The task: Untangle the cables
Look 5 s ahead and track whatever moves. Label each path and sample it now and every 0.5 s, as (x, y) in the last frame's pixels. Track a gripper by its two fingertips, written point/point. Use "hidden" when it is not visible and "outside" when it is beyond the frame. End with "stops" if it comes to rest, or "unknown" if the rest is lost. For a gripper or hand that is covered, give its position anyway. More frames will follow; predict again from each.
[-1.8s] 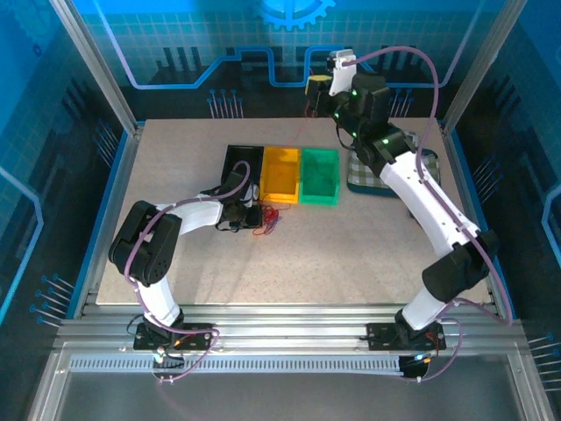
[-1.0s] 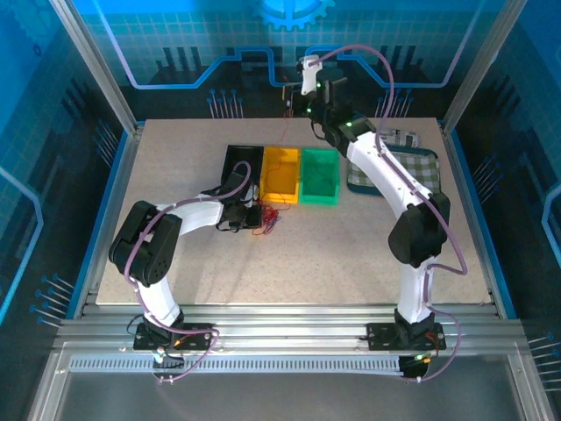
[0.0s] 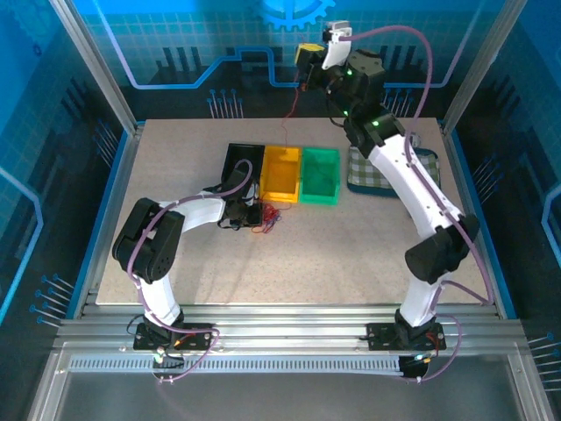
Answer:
red cable: (290, 117) (286, 125) (283, 155) (282, 168) (282, 174) stops
robot's right gripper: (300, 48)/(300, 48) (299, 63)/(299, 63) (288, 96)/(288, 96) (287, 140)/(287, 140) (280, 158)/(290, 156) (282, 152)/(295, 149) (274, 203)/(281, 199) (270, 214)/(276, 212) (266, 210)/(270, 208) (268, 208)/(268, 208) (270, 212)/(275, 210)

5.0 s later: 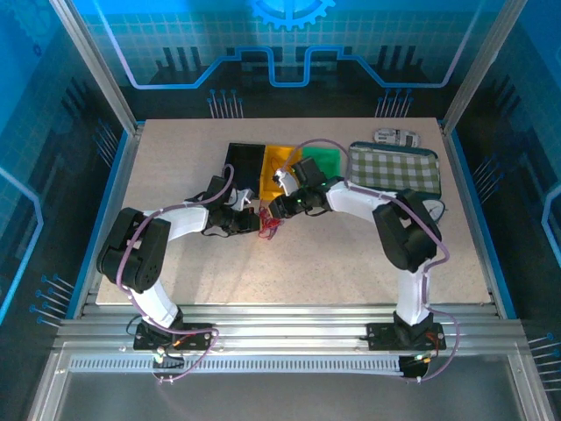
red cable: (268, 220) (267, 218) (267, 218) (267, 218) (269, 217) (269, 213) (266, 209) (260, 212) (262, 213) (263, 214) (274, 216)
tangle of red and purple cables: (270, 223) (268, 221) (268, 221) (268, 221) (258, 219) (243, 216) (230, 219) (221, 219) (232, 218) (244, 218) (250, 217)
dark purple cable: (269, 223) (267, 221) (267, 221) (267, 221) (258, 218) (244, 215) (230, 217) (220, 218) (230, 218) (240, 218) (245, 217)
robot's left gripper: (260, 227)/(260, 227) (259, 225)/(259, 225) (259, 225)/(259, 225) (260, 224)/(260, 224) (258, 224)/(258, 224) (227, 219)/(227, 219) (214, 224)/(214, 224) (203, 226)/(203, 226) (230, 221)/(230, 221) (234, 223)/(234, 223) (235, 222)/(235, 222)
robot's right gripper: (271, 212)/(275, 210) (274, 214)/(278, 212) (273, 218)/(278, 215) (272, 218)/(279, 215) (274, 216)/(274, 216) (326, 210)/(326, 210) (349, 195)/(349, 195) (408, 194)/(408, 194) (281, 207)/(291, 204) (272, 226)/(282, 218) (279, 233)/(284, 228)

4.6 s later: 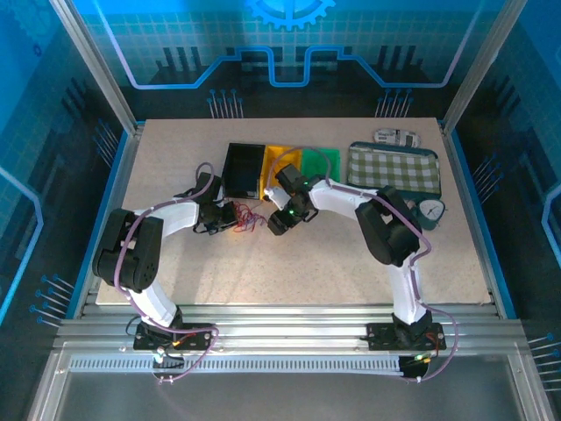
red cable: (264, 214) (277, 216) (290, 218) (315, 219) (314, 218) (314, 218) (315, 219) (314, 223) (294, 235) stops
tangle of red and purple cables: (246, 218) (251, 217) (256, 216) (281, 211) (279, 213) (277, 214) (278, 214) (276, 217) (259, 220) stops
dark purple cable: (242, 218) (246, 217) (249, 217) (259, 213) (260, 219) (260, 220) (260, 220) (258, 222) (243, 225) stops
robot's left gripper: (234, 223)/(234, 223) (235, 222)/(235, 222) (235, 222)/(240, 220) (234, 221)/(240, 218) (262, 209)/(278, 205) (251, 209)/(269, 206) (261, 211)/(264, 210) (266, 213)/(266, 213) (242, 217)/(248, 215) stops
robot's right gripper: (274, 230)/(284, 222) (279, 233)/(280, 232) (297, 217)/(297, 217) (331, 208)/(331, 208) (318, 209)/(318, 209) (317, 209)/(317, 209) (316, 210)/(316, 210) (338, 210)/(338, 210) (376, 209)/(376, 209) (296, 229)/(308, 224) (308, 247)/(321, 241)

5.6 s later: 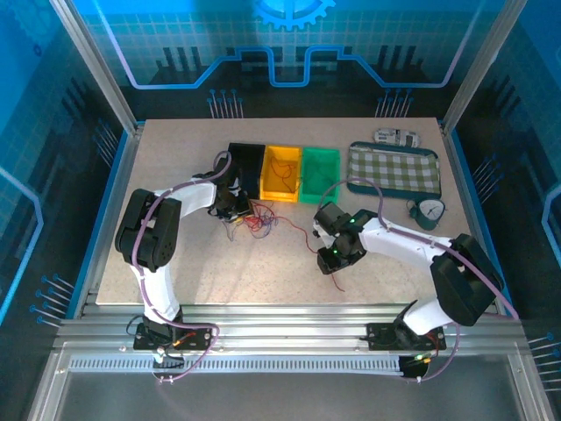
red cable: (295, 235) (302, 225) (305, 224) (305, 223) (321, 218) (330, 215) (327, 214) (324, 214) (322, 214) (332, 212) (355, 209)
tangle of red and purple cables: (259, 220) (260, 220) (268, 219) (270, 217) (275, 216) (278, 218) (279, 220) (278, 221) (275, 221) (273, 221) (269, 220)
dark purple cable: (243, 225) (244, 225) (249, 226) (251, 225) (235, 223) (229, 226) (234, 231) (236, 236) (233, 239) (231, 240) (228, 241)
robot's left gripper: (242, 217)/(249, 215) (244, 217)/(258, 211) (250, 229)/(266, 227) (260, 226)/(260, 226) (223, 216)/(223, 216) (209, 220)/(209, 220) (232, 210)/(245, 205) (274, 206)/(294, 208) (265, 222)/(284, 229) (264, 224)/(277, 230) (264, 224)/(265, 224)
robot's right gripper: (326, 268)/(334, 264) (337, 246)/(337, 246) (331, 246)/(331, 246) (331, 246)/(331, 246) (365, 225)/(365, 225) (409, 223)/(409, 223) (395, 218)/(395, 218) (369, 214)/(369, 214) (367, 213)/(367, 213) (365, 212)/(365, 212) (412, 205)/(412, 205)

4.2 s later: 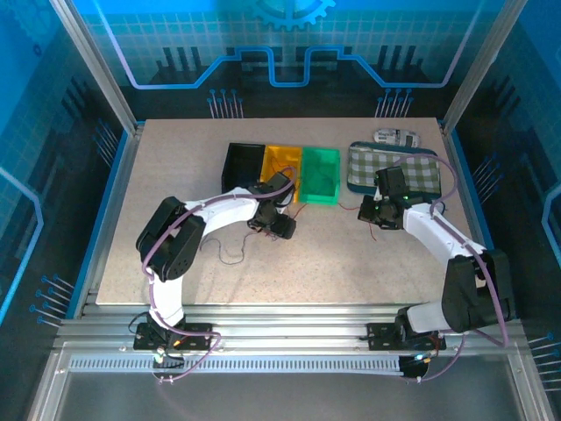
green bin: (319, 176) (317, 180) (313, 185) stops
red cable: (322, 214) (337, 211) (372, 209) (366, 174) (346, 137) (280, 104) (298, 145) (285, 167) (278, 177) (277, 181) (277, 182)
tangle of red and purple cables: (275, 222) (272, 221) (265, 220) (262, 219) (261, 218) (260, 218) (249, 217) (248, 217) stops
robot's left gripper: (267, 225)/(285, 232) (263, 224)/(274, 229) (262, 223)/(263, 223) (257, 222)/(258, 222) (261, 221)/(262, 221) (257, 221)/(258, 221) (246, 218)/(247, 218) stops
robot's right gripper: (366, 213)/(366, 213) (375, 209)/(375, 209) (423, 206)/(423, 206) (430, 193)/(430, 193) (381, 118)/(381, 118) (352, 98)/(352, 98) (338, 122)/(338, 122) (317, 136)/(317, 136) (285, 152)/(285, 152) (270, 170)/(270, 170) (270, 177)/(270, 177)

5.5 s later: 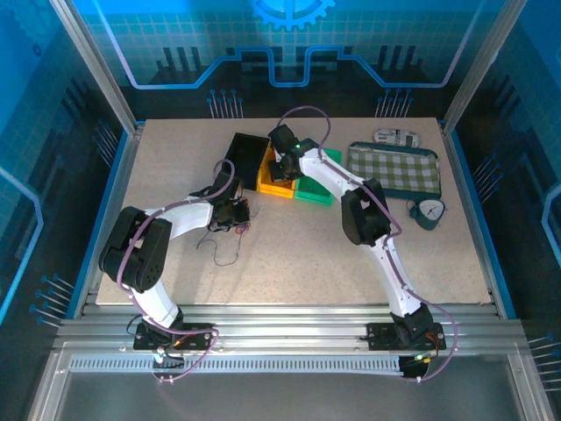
tangle of red and purple cables: (245, 218) (245, 217) (246, 216) (246, 216) (249, 215) (254, 215) (263, 216) stops
robot's left gripper: (243, 218)/(243, 218) (245, 214)/(245, 214) (245, 212)/(245, 212) (245, 212)/(245, 212) (246, 211)/(246, 211) (259, 212)/(259, 212) (242, 206)/(256, 201) (235, 216)/(249, 212) (226, 221)/(240, 216) stops
robot's right gripper: (279, 176)/(279, 176) (288, 180)/(288, 180) (284, 176)/(284, 176) (281, 167)/(293, 162) (278, 152)/(294, 146) (271, 187)/(284, 180) (274, 210)/(287, 204) (263, 200)/(271, 196) (263, 210)/(269, 207) (260, 214)/(266, 208) (259, 209)/(266, 201)

